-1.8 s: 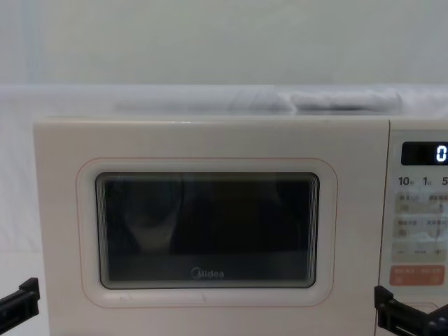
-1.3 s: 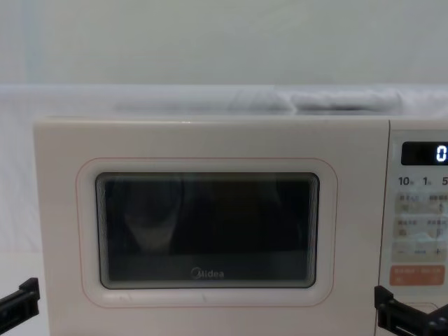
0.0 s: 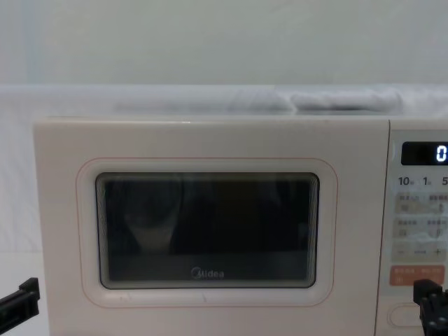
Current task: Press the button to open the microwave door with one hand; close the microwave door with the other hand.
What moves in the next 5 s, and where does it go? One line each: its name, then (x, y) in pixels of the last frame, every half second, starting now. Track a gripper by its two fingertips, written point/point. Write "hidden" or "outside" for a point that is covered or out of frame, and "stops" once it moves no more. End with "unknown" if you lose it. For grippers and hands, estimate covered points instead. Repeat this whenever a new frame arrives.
right gripper: (418, 289)/(424, 288) (418, 289)/(424, 288) (419, 288)/(426, 286) (426, 286)/(431, 285) (445, 289)/(445, 288) (428, 301)/(431, 299) (412, 312)/(417, 310) (407, 317)/(413, 315) (413, 316)/(419, 314) (411, 316)/(417, 314) (409, 315)/(415, 313)

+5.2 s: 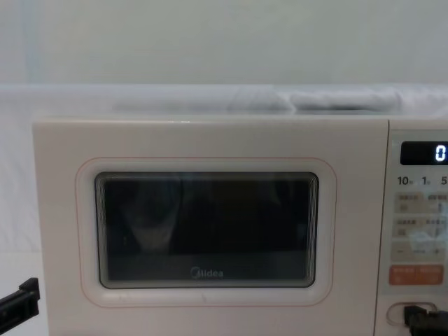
cream microwave door: (211, 228) (202, 230) (185, 234) (64, 233) (34, 232) stops
right gripper: (407, 315)/(413, 313) (401, 313)/(406, 311) (398, 314)/(403, 312) (404, 317)/(409, 314) (411, 318)/(417, 316) (428, 307)/(434, 306) outside outside outside outside outside

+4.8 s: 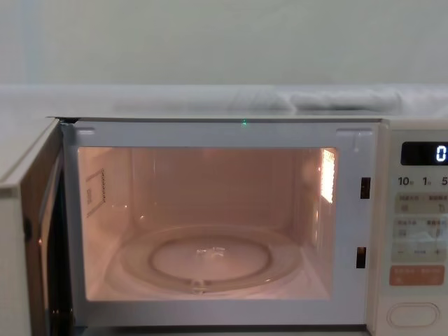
cream microwave door: (34, 232) (34, 232) (34, 232) (34, 232) (34, 232) (34, 232) (34, 232) (34, 232) (34, 232) (53, 234) (180, 235)
left gripper: outside outside outside outside outside outside outside outside outside (22, 178)/(15, 174) (76, 165)/(69, 161)

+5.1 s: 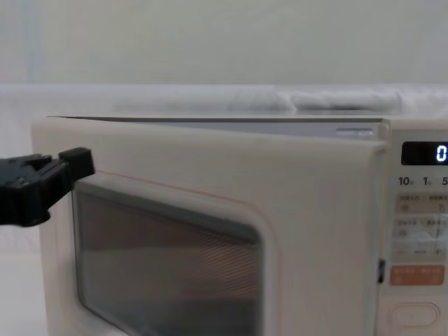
cream microwave door: (206, 235) (218, 234) (222, 233) (224, 231) (221, 230) (219, 229) (216, 229) (214, 228) stops
left gripper: (90, 162)/(83, 158) (131, 143)/(124, 139) (210, 144)/(204, 140) (274, 152)/(267, 148) (278, 164)/(271, 161) (273, 157)/(267, 154) (271, 145)/(264, 143) (268, 137)/(261, 135) (267, 137)/(261, 135) (268, 138)/(262, 136) (288, 135)/(282, 133)

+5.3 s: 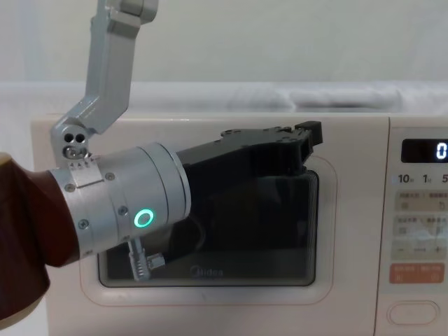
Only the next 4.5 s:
left gripper: (319, 132)/(312, 129) (300, 157)/(293, 154) (191, 164)/(183, 161) (73, 177)/(65, 173) outside outside outside outside outside outside

